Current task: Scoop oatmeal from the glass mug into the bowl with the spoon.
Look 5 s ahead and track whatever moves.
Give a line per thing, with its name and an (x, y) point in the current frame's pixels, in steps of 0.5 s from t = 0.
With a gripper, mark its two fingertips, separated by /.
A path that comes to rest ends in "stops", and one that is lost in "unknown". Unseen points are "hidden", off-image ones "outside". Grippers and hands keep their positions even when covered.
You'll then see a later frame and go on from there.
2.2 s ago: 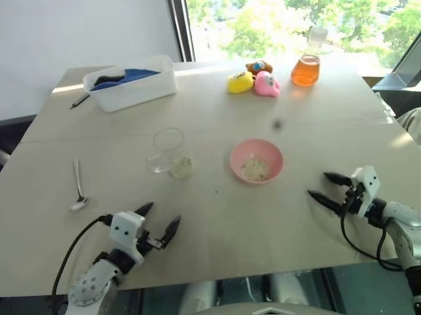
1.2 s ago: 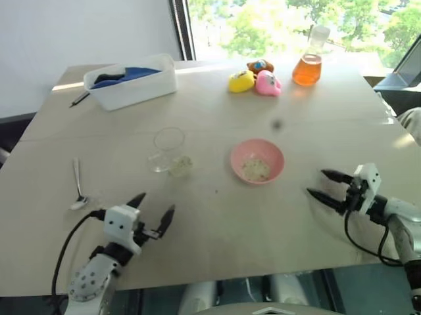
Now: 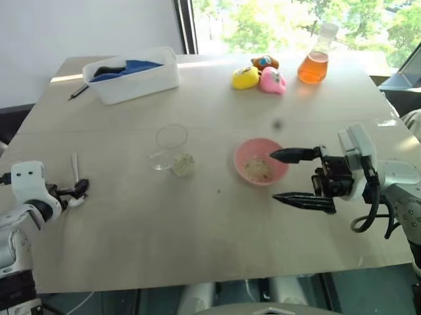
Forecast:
metal spoon: (77, 182) (76, 182) (76, 186) (108, 139) (169, 108) (225, 115) (225, 118) (228, 122) (231, 130) (232, 136) (232, 140)
left gripper: (82, 180)/(88, 180) (84, 180)/(89, 181) (76, 187)/(81, 188) (106, 141)/(111, 143) (166, 109)/(171, 113) (221, 117)/(225, 122) (224, 121)/(228, 126) (226, 124)/(229, 129) (228, 133)/(232, 136) (232, 140)/(235, 144) (232, 144)/(235, 148)
right gripper: (272, 196)/(269, 155) (271, 195)/(269, 155) (271, 193)/(270, 154) (266, 154)/(271, 125) (254, 113)/(261, 96) (243, 94)/(248, 86) (242, 95)/(251, 90) (235, 102)/(250, 94) (220, 108)/(237, 97) (224, 105)/(235, 98) (230, 106)/(237, 101)

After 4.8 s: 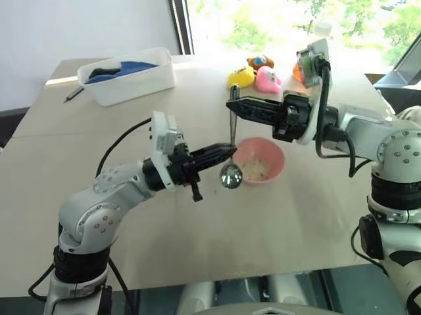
metal spoon: (233, 139) (227, 135) (217, 129) (232, 150) (237, 157) (236, 160) (241, 155) (257, 130) (268, 110) (265, 109) (268, 106)
left gripper: (234, 144)/(237, 148) (226, 140)/(230, 144) (218, 134)/(222, 138) (232, 153)/(236, 157) (236, 161)/(239, 165) (235, 164)/(238, 168) (217, 154)/(223, 163) (140, 117)/(163, 125) (89, 116)/(122, 123) (111, 145)/(137, 151) (124, 153)/(147, 160)
right gripper: (226, 104)/(234, 99) (236, 107)/(242, 102) (242, 109)/(247, 103) (230, 125)/(237, 111) (226, 138)/(227, 126) (228, 138)/(228, 130) (235, 131)/(236, 126) (261, 105)/(263, 101) (278, 83)/(281, 80) (276, 81)/(280, 78) (279, 77)/(282, 74)

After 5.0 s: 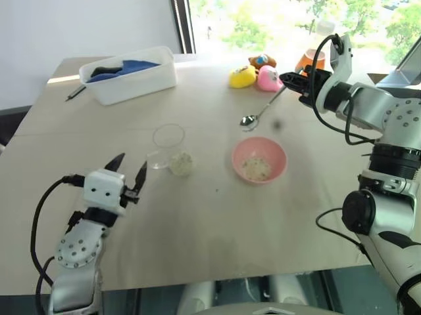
metal spoon: (268, 106) (269, 106) (268, 106) (268, 105) (267, 104) (266, 104) (269, 102) (270, 103) (260, 101) (230, 91) (220, 112)
glass mug: (171, 151) (170, 151) (172, 153) (175, 159) (176, 158) (178, 159) (179, 158) (182, 158) (186, 153) (191, 144) (193, 145)
left gripper: (124, 153)/(147, 160) (139, 147)/(154, 155) (149, 144)/(154, 151) (153, 145)/(157, 153) (146, 138)/(166, 149) (147, 127)/(172, 141) (166, 127)/(176, 134) (172, 133)/(180, 137) (173, 130)/(177, 133) (172, 124)/(176, 128) (176, 125)/(180, 128)
right gripper: (279, 77)/(282, 74) (279, 77)/(282, 74) (278, 77)/(282, 74) (278, 75)/(282, 72) (278, 74)/(282, 71) (278, 74)/(282, 71) (281, 73)/(284, 70) (283, 74)/(286, 70) (272, 70)/(275, 66) (237, 56)/(241, 52) (223, 81)/(227, 78)

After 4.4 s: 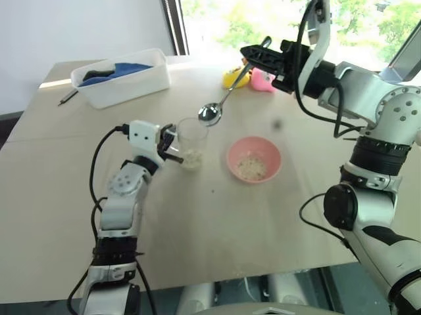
metal spoon: (232, 87) (222, 108) (212, 128) (206, 142) (221, 126) (237, 110) (243, 104) (256, 94) (266, 115) (271, 129) (261, 126)
glass mug: (190, 144) (192, 145) (195, 146) (197, 146) (202, 146) (206, 145) (209, 147) (207, 148) (197, 146) (189, 144) (192, 144)
left gripper: (172, 124)/(176, 128) (175, 124)/(179, 128) (178, 125)/(182, 128) (182, 125)/(185, 129) (185, 124)/(189, 128) (188, 124)/(192, 127) (192, 125)/(196, 128) (191, 125)/(195, 129) (180, 125)/(184, 128) (171, 124)/(175, 127) (174, 124)/(178, 127)
right gripper: (240, 51)/(244, 47) (226, 76)/(230, 73) (212, 101)/(215, 98) (205, 119)/(209, 116) (225, 103)/(228, 100) (245, 87)/(248, 83) (255, 79)/(258, 75) (272, 66)/(276, 62) (272, 90)/(276, 86) (268, 106)/(272, 103) (253, 106)/(257, 102)

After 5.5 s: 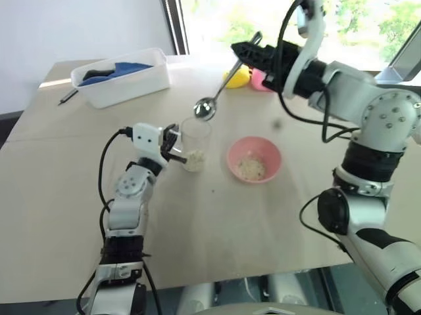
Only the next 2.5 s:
metal spoon: (224, 82) (212, 112) (206, 140) (204, 144) stops
glass mug: (193, 144) (196, 146) (198, 147) (197, 149) (198, 149) (201, 149)
left gripper: (175, 123)/(179, 127) (178, 127)/(182, 130) (180, 128)/(184, 131) (174, 133)/(186, 141) (168, 156)/(188, 167) (163, 183)/(189, 195)
right gripper: (231, 47)/(235, 43) (212, 84)/(216, 81) (223, 72)/(230, 69) (234, 66)/(242, 62) (260, 106)/(272, 99) (291, 157)/(309, 147)

